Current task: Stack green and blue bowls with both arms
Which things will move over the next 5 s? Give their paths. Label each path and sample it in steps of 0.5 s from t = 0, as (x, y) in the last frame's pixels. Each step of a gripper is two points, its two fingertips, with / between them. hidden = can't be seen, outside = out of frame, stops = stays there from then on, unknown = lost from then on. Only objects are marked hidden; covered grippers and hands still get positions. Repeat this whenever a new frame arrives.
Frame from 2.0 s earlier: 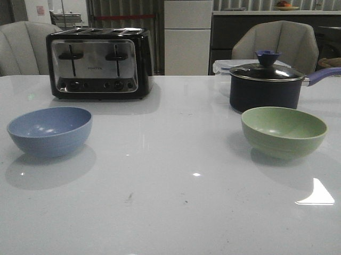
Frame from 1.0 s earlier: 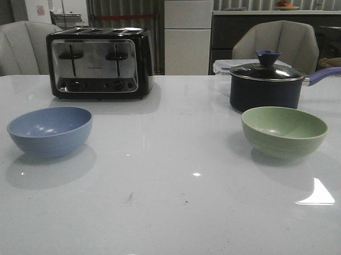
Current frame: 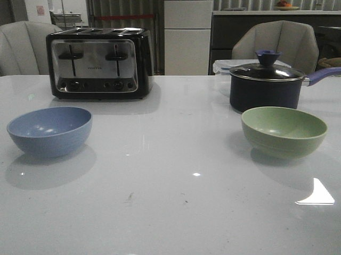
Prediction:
green bowl: (285, 133) (285, 133) (285, 133) (285, 133) (285, 133) (273, 127) (223, 114) (174, 163) stops
robot's right gripper: outside outside outside (336, 110)/outside (306, 131)/(332, 132) (311, 127)/(322, 127) (245, 106)/(255, 105) (202, 157)/(212, 155) (194, 108)/(216, 104) (277, 22)/(305, 20) outside

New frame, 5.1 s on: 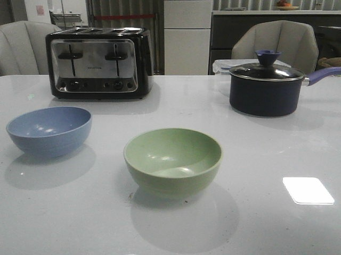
blue bowl: (50, 132) (50, 132) (50, 132) (50, 132) (52, 123) (93, 93) (151, 76) (171, 130) (171, 151) stops
robot's left gripper: outside outside (2, 119)/(39, 123) (22, 129)/(46, 132) (26, 130)/(33, 130) (41, 68)/(48, 68) (124, 65)/(131, 65) (141, 125)/(148, 125) (138, 142)/(155, 144) (120, 78)/(141, 79) outside/(16, 50)

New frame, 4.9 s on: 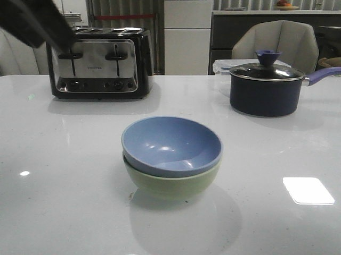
robot's left gripper: (37, 49)/(59, 53) outside outside outside outside outside outside outside stops

